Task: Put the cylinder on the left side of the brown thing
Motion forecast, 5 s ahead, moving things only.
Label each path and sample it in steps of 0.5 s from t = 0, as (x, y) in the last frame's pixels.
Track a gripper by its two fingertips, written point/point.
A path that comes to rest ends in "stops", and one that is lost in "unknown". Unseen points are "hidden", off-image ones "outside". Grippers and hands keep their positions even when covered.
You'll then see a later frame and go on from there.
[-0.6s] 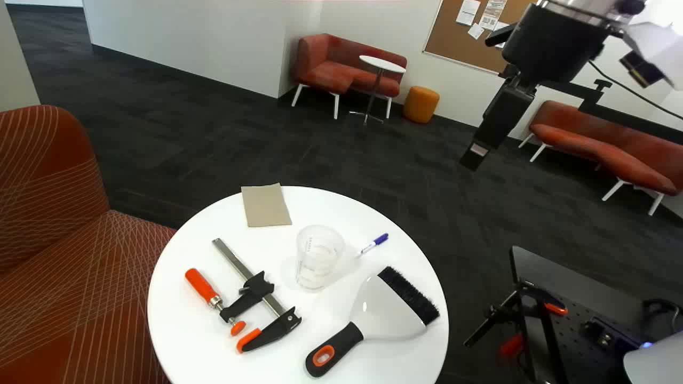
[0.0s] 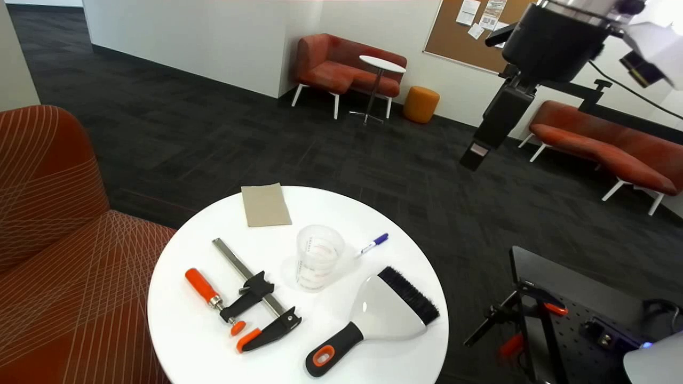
clear plastic measuring cup: (318, 257) (318, 257) (318, 257) (318, 257) (318, 257) (318, 257) (318, 257) (318, 257) (302, 239) (283, 217) (262, 201)
gripper: (480, 139)/(466, 164) (456, 144)/(441, 166) (409, 170)/(392, 192) (372, 196)/(356, 221) (354, 202)/(336, 228) (357, 211)/(339, 237) (348, 221)/(330, 245) (337, 235)/(329, 246) (329, 238)/(328, 239) (307, 210)/(306, 211) (273, 167)/(271, 168)

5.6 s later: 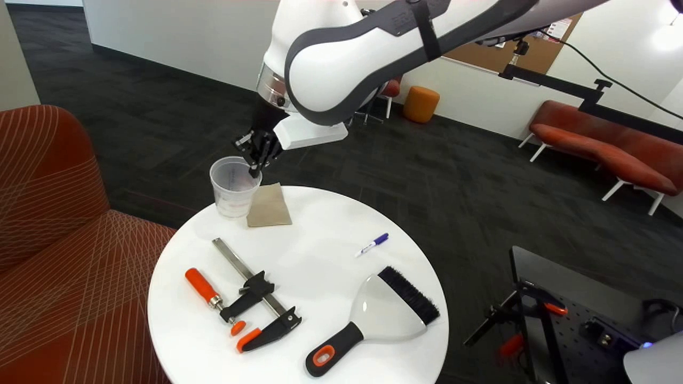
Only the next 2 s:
clear plastic measuring cup: (235, 187) (234, 194) (234, 201) (235, 205) (236, 210)
gripper: (255, 173)/(253, 174) (254, 186)/(252, 187) (253, 185)/(251, 186) (252, 192)/(249, 193) (257, 187)/(236, 193)

